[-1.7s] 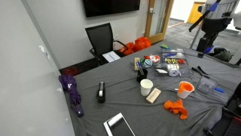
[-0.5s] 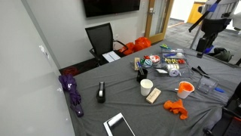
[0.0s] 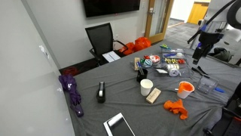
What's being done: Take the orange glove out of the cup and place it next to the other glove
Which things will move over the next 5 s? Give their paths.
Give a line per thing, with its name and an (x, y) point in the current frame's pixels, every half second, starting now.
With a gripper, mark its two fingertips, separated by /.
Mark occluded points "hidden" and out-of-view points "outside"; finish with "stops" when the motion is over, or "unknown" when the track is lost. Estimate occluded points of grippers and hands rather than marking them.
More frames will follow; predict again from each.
gripper: (203, 56)/(195, 63) (199, 70)/(192, 77) (195, 74)/(188, 79) (195, 74)/(188, 79) (192, 76)/(185, 81) (191, 82)/(184, 85) (188, 85)/(185, 86) (187, 86)/(187, 86) (186, 83)/(186, 83) (186, 78)/(186, 78) (192, 77)/(187, 81)

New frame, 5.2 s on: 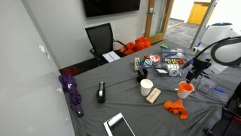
orange glove: (185, 88) (185, 88) (185, 88) (185, 88) (185, 88) (185, 88) (185, 88) (186, 84) (187, 79) (189, 77) (194, 75)
gripper: (194, 78)/(188, 82) (194, 82)/(190, 86) (194, 83)/(190, 87) (192, 85)/(189, 87) (190, 84)/(189, 84) (190, 84)/(190, 84) (189, 82)/(188, 82) (192, 78)/(192, 78) (197, 72)/(197, 72) (198, 68)/(198, 69) (206, 61)/(206, 61)

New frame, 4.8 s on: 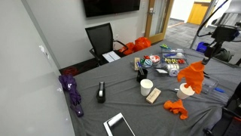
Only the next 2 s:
orange glove: (193, 76) (196, 75) (189, 83) (181, 93) (174, 102)
gripper: (203, 63)/(203, 63) (206, 61)/(206, 61) (202, 74)/(202, 74) (189, 89)/(189, 89) (181, 92)/(180, 92)

